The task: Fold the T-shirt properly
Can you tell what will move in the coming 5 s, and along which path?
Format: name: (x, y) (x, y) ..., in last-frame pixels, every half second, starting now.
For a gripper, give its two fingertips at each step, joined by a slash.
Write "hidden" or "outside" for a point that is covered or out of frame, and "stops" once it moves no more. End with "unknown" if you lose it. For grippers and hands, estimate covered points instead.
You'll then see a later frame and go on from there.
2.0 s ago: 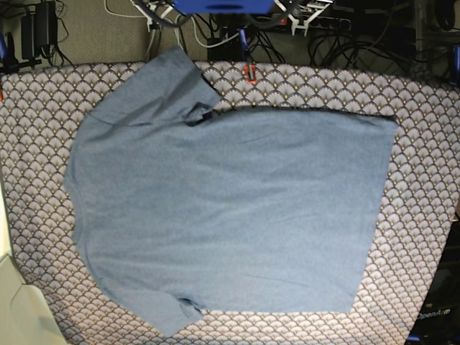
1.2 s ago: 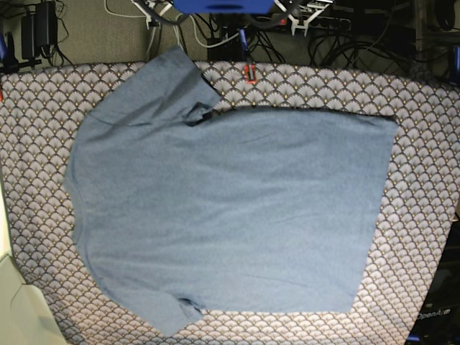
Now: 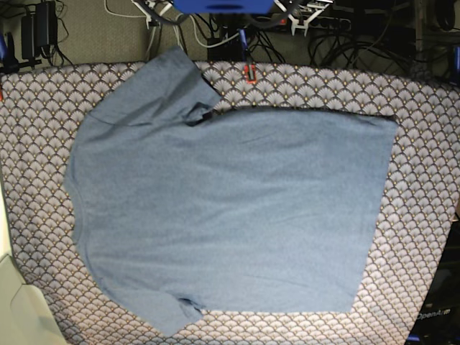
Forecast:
robot's left gripper: (292, 3)/(291, 3) (291, 1)/(291, 1) (313, 20)/(313, 20) (335, 56)/(331, 55) (385, 77)/(360, 79) (394, 90)/(369, 93) (394, 91)/(369, 95) (394, 91)/(369, 94) (394, 91)/(369, 94) (394, 98)/(370, 102) (397, 107)/(373, 113)
robot's right gripper: outside outside (142, 1)/(141, 1) (114, 38)/(113, 39) (129, 82)/(104, 81) (155, 100)/(137, 98) (127, 105)/(113, 100) (127, 97)/(114, 91) (128, 88)/(116, 81) (152, 84)/(140, 77) (150, 80)/(149, 79)

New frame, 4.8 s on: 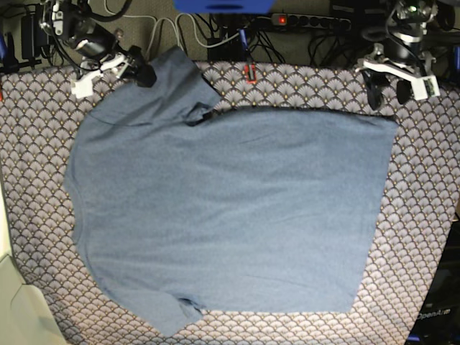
blue T-shirt: (219, 201) (219, 201) (219, 201) (219, 201) (219, 204) (219, 215) (220, 230) (220, 241) stops
robot's left gripper: (395, 103)/(371, 107) (396, 118)/(375, 126) (393, 113)/(375, 124) (384, 127)/(383, 128) (388, 137)/(387, 138) (394, 164)/(393, 164) (394, 205)/(393, 205) (393, 222)/(392, 222) (381, 236)/(380, 237) (384, 244)/(383, 244) (386, 237)/(379, 239)
robot's right gripper: (152, 83)/(140, 77) (155, 80)/(154, 79) (155, 79)/(155, 79) (153, 80)/(152, 80) (138, 101)/(137, 100) (125, 135)/(124, 136) (95, 176)/(94, 176) (105, 213)/(104, 213) (106, 223)/(105, 223) (105, 230)/(104, 230) (121, 238)/(119, 238)

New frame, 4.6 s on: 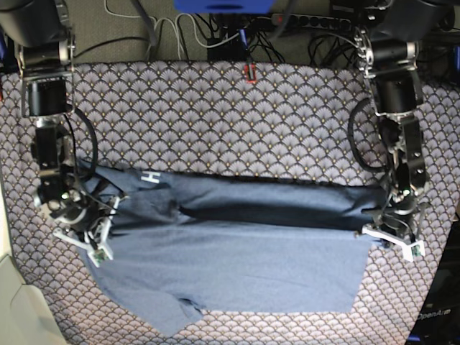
blue T-shirt: (220, 244) (220, 244) (220, 244) (220, 244) (220, 244) (220, 244) (220, 244) (220, 243) (221, 242) (222, 242) (225, 233)
robot's left gripper: (385, 246)/(384, 246) (385, 240)/(378, 243) (384, 247)/(368, 253) (394, 222)/(370, 232) (392, 196)/(369, 207) (378, 191)/(364, 197) (373, 195)/(372, 196) (374, 196)/(373, 197) (378, 197)/(377, 198) (379, 196)/(378, 196) (389, 189)/(388, 190)
robot's right gripper: (108, 232)/(107, 232) (120, 238)/(119, 238) (119, 240)/(116, 242) (109, 223)/(87, 234) (111, 199)/(88, 211) (100, 200)/(76, 211) (90, 185)/(67, 195) (89, 169)/(67, 179) (83, 172)/(75, 176) (80, 173)/(78, 174) (82, 156)/(80, 157)

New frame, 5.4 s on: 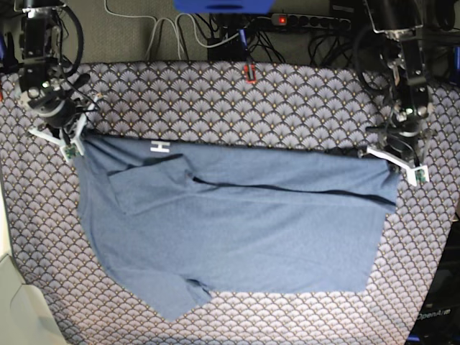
blue T-shirt: (228, 221) (236, 196) (240, 181) (240, 175) stops
robot's left gripper: (391, 171)/(390, 171) (406, 135)/(405, 136) (408, 118)/(407, 118) (408, 109)/(407, 109) (405, 103)/(397, 105) (410, 100)/(396, 103) (446, 135)/(432, 141) (420, 199)/(406, 205) (401, 228)/(388, 235) (387, 232)/(373, 236) (392, 230)/(377, 234)
robot's right gripper: (84, 135)/(83, 136) (88, 111)/(86, 112) (84, 101)/(82, 102) (84, 93)/(83, 94) (85, 92)/(83, 93) (83, 89)/(63, 98) (63, 152)/(42, 160) (102, 228)/(83, 236) (118, 232)/(100, 238) (127, 232)/(109, 239) (122, 235)/(103, 241)

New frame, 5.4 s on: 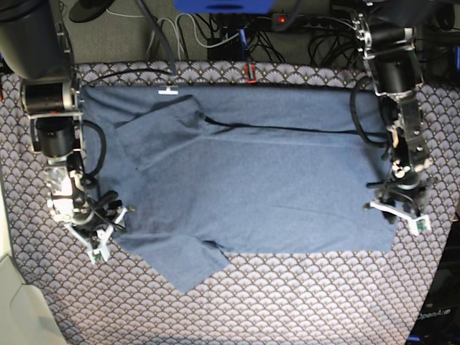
blue T-shirt: (240, 172) (240, 172) (240, 172) (240, 172) (240, 172) (240, 172) (240, 172) (240, 172) (240, 172) (239, 168) (239, 153)
robot's left gripper: (401, 216)/(387, 221) (405, 228)/(392, 234) (409, 230)/(397, 237) (400, 237)/(387, 242) (400, 225)/(387, 230) (402, 215)/(390, 221) (402, 215)/(390, 221) (395, 219)/(394, 219) (396, 219)/(395, 220) (396, 215)/(395, 216) (407, 196)/(406, 196)
robot's right gripper: (124, 227)/(106, 231) (117, 229)/(116, 229) (117, 228)/(116, 229) (119, 229)/(117, 229) (119, 229)/(117, 229) (119, 227)/(118, 228) (119, 227)/(118, 228) (119, 227)/(118, 228) (119, 232)/(118, 233) (116, 206)/(114, 207) (102, 182)/(100, 183)

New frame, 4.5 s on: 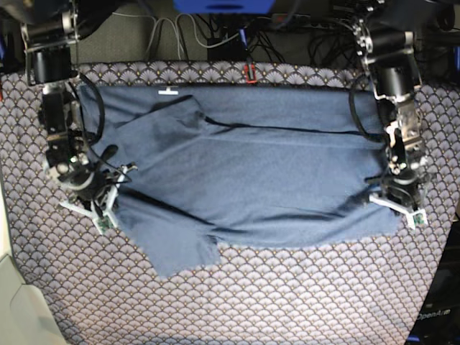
blue T-shirt: (239, 168) (239, 153) (238, 139) (237, 135) stops
robot's left gripper: (396, 215)/(395, 216) (407, 196)/(406, 196) (415, 173)/(414, 174) (415, 157)/(414, 158) (421, 152)/(408, 157) (415, 139)/(403, 144) stops
robot's right gripper: (116, 206)/(114, 207) (102, 182)/(100, 183) (95, 156)/(94, 157) (97, 145)/(95, 146) (95, 132)/(93, 132) (107, 127)/(89, 138) (104, 167)/(84, 180) (147, 203)/(129, 215) (159, 203)/(143, 212) (158, 204)/(153, 207) (156, 204)/(154, 205)

